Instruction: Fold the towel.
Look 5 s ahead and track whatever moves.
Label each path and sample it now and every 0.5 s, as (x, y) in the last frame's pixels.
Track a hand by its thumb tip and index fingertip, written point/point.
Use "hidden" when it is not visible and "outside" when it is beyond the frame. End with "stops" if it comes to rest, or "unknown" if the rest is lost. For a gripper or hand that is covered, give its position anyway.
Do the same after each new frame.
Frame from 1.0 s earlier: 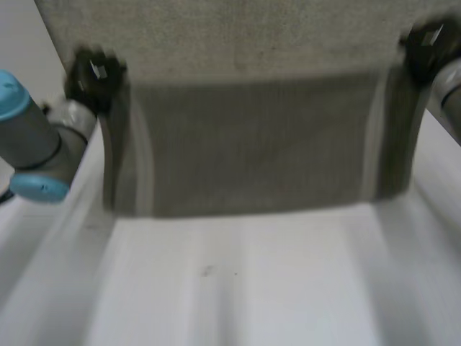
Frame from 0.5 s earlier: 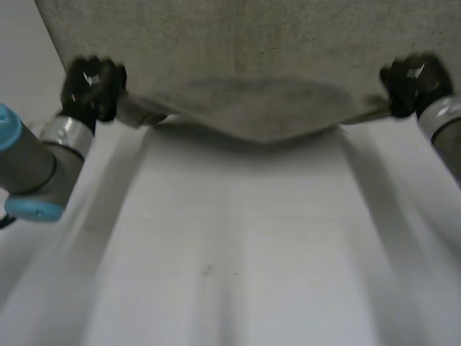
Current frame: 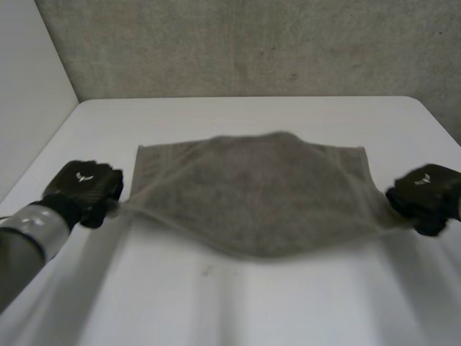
gray towel: (259, 194) (265, 218) (263, 211) (262, 204) (260, 200) (269, 201) (296, 205) (285, 209) (265, 213) (247, 217) (234, 220)
left robot hand: (112, 207)/(119, 190) (120, 195)/(130, 179) (128, 191)/(142, 154) (136, 188)/(153, 128) (143, 191)/(161, 118) (145, 194)/(161, 121) (141, 183)/(155, 108) (160, 198)/(177, 125) (185, 218)/(207, 148) (200, 234)/(222, 167) (200, 244)/(215, 177)
right robot hand: (413, 222)/(391, 202) (413, 190)/(394, 177) (407, 199)/(389, 174) (402, 207)/(383, 171) (399, 212)/(386, 179) (384, 194)/(377, 176) (343, 148)/(332, 128) (330, 157)/(317, 136) (324, 180)/(310, 157) (310, 203)/(293, 175) (282, 229)/(263, 188)

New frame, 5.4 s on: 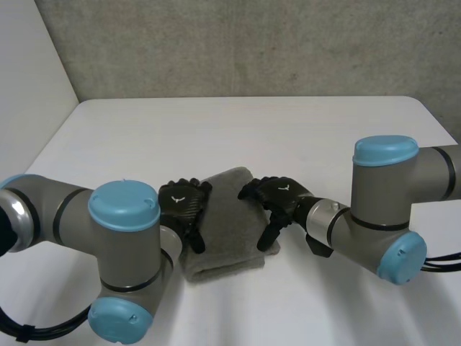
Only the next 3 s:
gray towel: (224, 223) (224, 223) (224, 223) (296, 194) hidden hidden hidden
left robot hand: (200, 251)/(210, 186) (137, 141)/(129, 53) (120, 109)/(119, 6) (122, 115)/(131, 4) (116, 111)/(115, 0) (109, 110)/(100, 0) (103, 110)/(91, 0)
right robot hand: (261, 249)/(239, 197) (351, 130)/(349, 56) (377, 99)/(378, 18) (368, 109)/(365, 27) (370, 111)/(367, 25) (375, 112)/(372, 25) (379, 114)/(377, 24)
human hand: outside outside (255, 172)/(242, 169) (352, 149)/(342, 137) outside outside outside

